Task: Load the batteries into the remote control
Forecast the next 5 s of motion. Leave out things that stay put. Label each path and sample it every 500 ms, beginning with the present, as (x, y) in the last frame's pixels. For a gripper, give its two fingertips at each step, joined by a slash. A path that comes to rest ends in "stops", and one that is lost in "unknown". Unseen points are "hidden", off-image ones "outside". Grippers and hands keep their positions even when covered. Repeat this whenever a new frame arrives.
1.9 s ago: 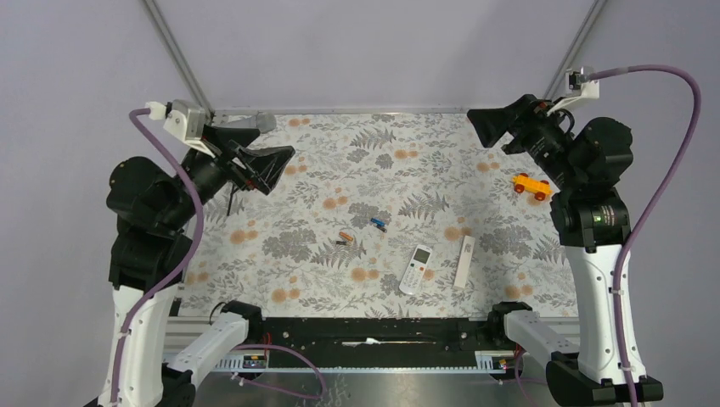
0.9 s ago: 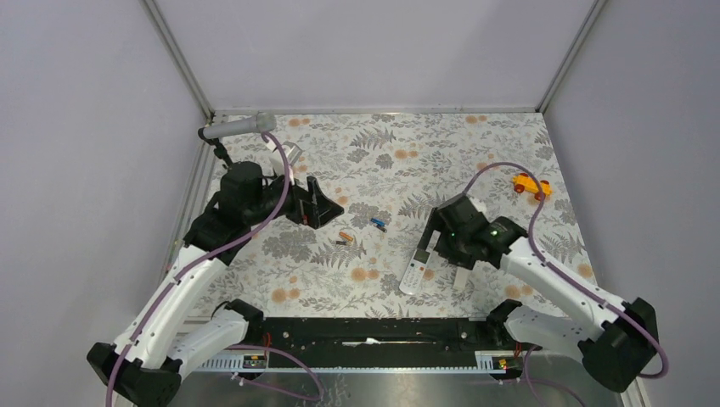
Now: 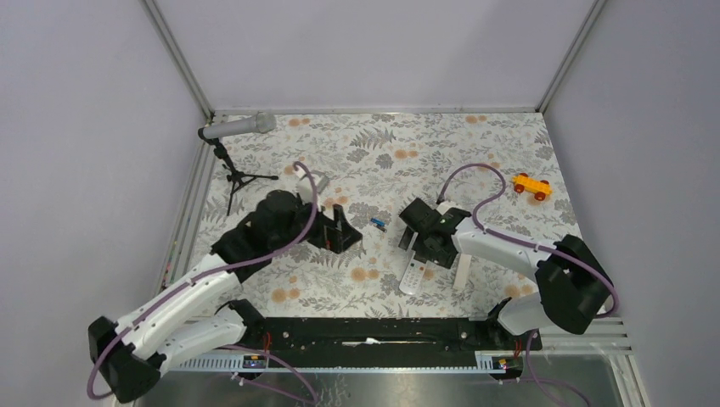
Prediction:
white remote control: (415, 270) (415, 270) (415, 270) (415, 270) (413, 266) (395, 215) (393, 175) (394, 156) (394, 153) (393, 155) (393, 166)
robot's left gripper: (337, 224)/(362, 235) (391, 256)/(417, 275) (412, 263)/(438, 278) (404, 265)/(428, 278) (406, 266)/(421, 275) (397, 231)/(409, 235) (397, 174)/(399, 172) (398, 159)/(397, 154) (397, 158)/(397, 153) (396, 159)/(398, 152) (379, 154)/(396, 146)
robot's right gripper: (409, 247)/(437, 260) (460, 213)/(485, 234) (490, 215)/(517, 238) (491, 219)/(518, 241) (489, 221)/(516, 243) (460, 209)/(486, 228) (422, 187)/(431, 190) (398, 184)/(400, 184) (383, 178)/(387, 183) (376, 177)/(378, 180) (380, 199)/(389, 197)

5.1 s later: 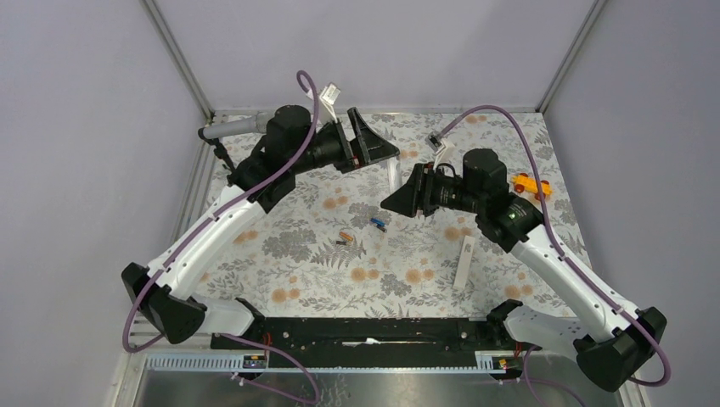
white remote control: (393, 169) (386, 179) (384, 182) (378, 188) (361, 195) (364, 184) (370, 184) (373, 179) (374, 180) (370, 179) (364, 177)
white battery cover: hidden hidden hidden hidden (366, 209) (372, 197) (382, 198) (383, 193) (384, 195) (380, 195) (374, 191)
robot's left gripper: (379, 157)/(398, 149) (386, 187)/(403, 181) (382, 186)/(397, 179) (386, 184)/(389, 183) (363, 188)/(367, 186) (366, 173)/(370, 171) (373, 175)/(373, 171) (371, 166)/(370, 156) (370, 164)/(370, 160) (363, 165)/(365, 163) (359, 161)/(362, 160)
robot's right gripper: (381, 203)/(391, 200) (375, 213)/(387, 208) (377, 212)/(389, 208) (375, 216)/(389, 211) (393, 211)/(403, 219) (386, 195)/(392, 212) (377, 185)/(378, 196) (381, 185)/(381, 188) (382, 186)/(381, 190) (399, 186)/(399, 201) (391, 193)/(391, 198)

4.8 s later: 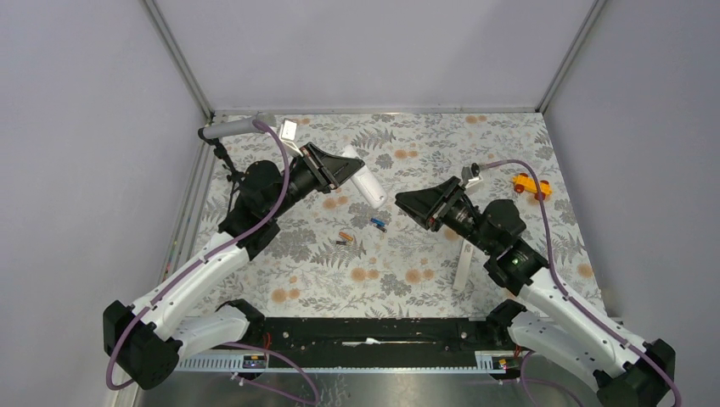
white remote control: (364, 177) (364, 177) (364, 177) (364, 177) (364, 177) (364, 178) (364, 184) (365, 194) (369, 207) (356, 216) (329, 221)
white battery cover: (374, 191) (374, 191) (374, 191) (374, 191) (374, 191) (373, 192) (373, 200) (375, 219) (381, 252) (384, 268) (384, 268)
robot's left gripper: (359, 161)/(362, 160) (359, 161)/(362, 160) (359, 161)/(362, 159) (359, 162)/(361, 160) (361, 161)/(362, 159) (360, 163)/(363, 161) (357, 169)/(360, 167) (367, 178)/(370, 176) (372, 197)/(376, 195) (358, 197)/(362, 196) (324, 212)/(328, 213)
robot's right gripper: (397, 194)/(397, 199) (386, 193)/(386, 197) (385, 194)/(385, 198) (383, 194)/(383, 195) (382, 193)/(382, 194) (382, 194)/(382, 195) (384, 193)/(384, 194) (391, 205)/(393, 212) (405, 224)/(410, 232) (393, 228)/(416, 234) (374, 240)/(386, 237)

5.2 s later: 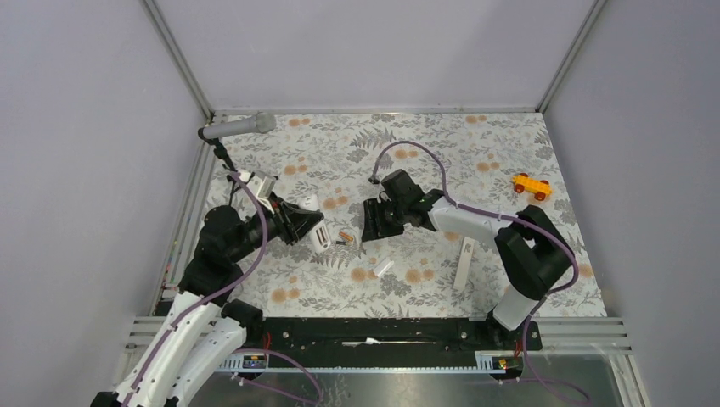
white remote control: (316, 224) (311, 216) (305, 208) (305, 207) (308, 207) (316, 209) (324, 209) (313, 211) (287, 216) (294, 224) (306, 227)
orange battery: (345, 236) (345, 236) (345, 236) (350, 237) hidden (357, 207) (349, 173) (325, 130) (303, 110) stops
robot's left gripper: (318, 210)/(322, 212) (312, 197)/(316, 198) (306, 193)/(311, 195) (306, 193)/(310, 194) (306, 192)/(310, 194) (316, 194)/(319, 194) (325, 192)/(328, 189) (309, 195)/(313, 191) (280, 200)/(284, 196) (289, 207)/(293, 205) (304, 207)/(308, 206)
robot's right gripper: (363, 239)/(376, 237) (342, 233)/(351, 230) (345, 234)/(353, 230) (344, 237)/(350, 233) (351, 233)/(351, 233) (354, 207)/(354, 207) (346, 193)/(346, 193) (347, 195)/(349, 195) (358, 205)/(370, 205) (370, 218)/(385, 219) (375, 234)/(390, 233)

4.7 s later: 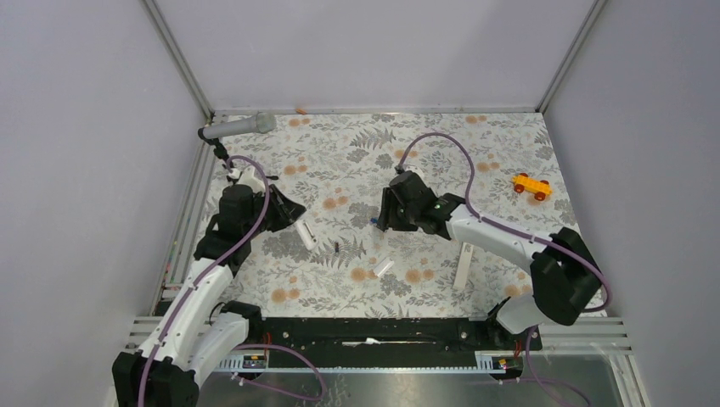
white remote control: (300, 228) (308, 226) (298, 227) (286, 227) (271, 226) stops
black battery: (338, 247) (338, 247) (338, 247) (338, 247) hidden hidden hidden hidden (396, 247) hidden hidden
robot's left gripper: (299, 209)/(303, 207) (305, 207)/(309, 206) (302, 206)/(307, 205) (274, 209)/(279, 207) (264, 213)/(269, 210) stops
robot's right gripper: (379, 223)/(394, 224) (373, 238)/(388, 237) (366, 244)/(380, 244) (337, 245)/(351, 243) (340, 248)/(354, 243) (348, 245)/(353, 243) (367, 246)/(368, 246) (398, 252)/(400, 253) (388, 244)/(402, 252) (378, 244)/(389, 233) (400, 253)/(401, 238)

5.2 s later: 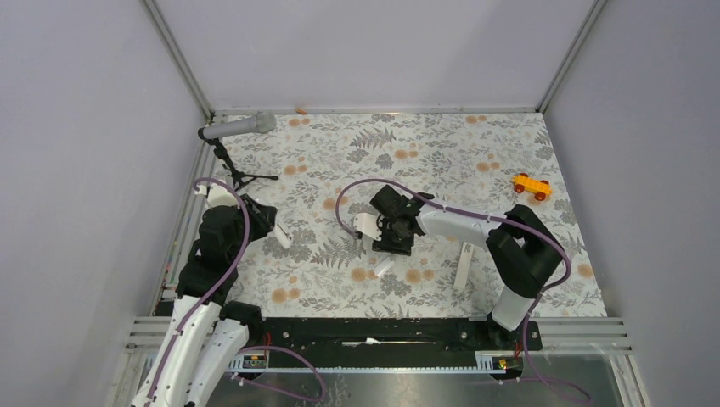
white remote control: (276, 227) (276, 227) (279, 227) (298, 223) (320, 216) (334, 225) stops
robot's left gripper: (268, 210)/(273, 208) (268, 210)/(273, 207) (268, 210)/(273, 207) (292, 204)/(297, 203) (317, 201)/(321, 200) (332, 208)/(335, 206) stops
robot's right gripper: (399, 253)/(400, 240) (395, 253)/(395, 241) (393, 248)/(393, 248) (392, 241)/(392, 241) (381, 223)/(381, 223) (352, 215)/(352, 215) (343, 220)/(343, 220) (342, 217)/(343, 217) (342, 219)/(343, 218) (344, 224)/(345, 222) (334, 218)/(345, 209)

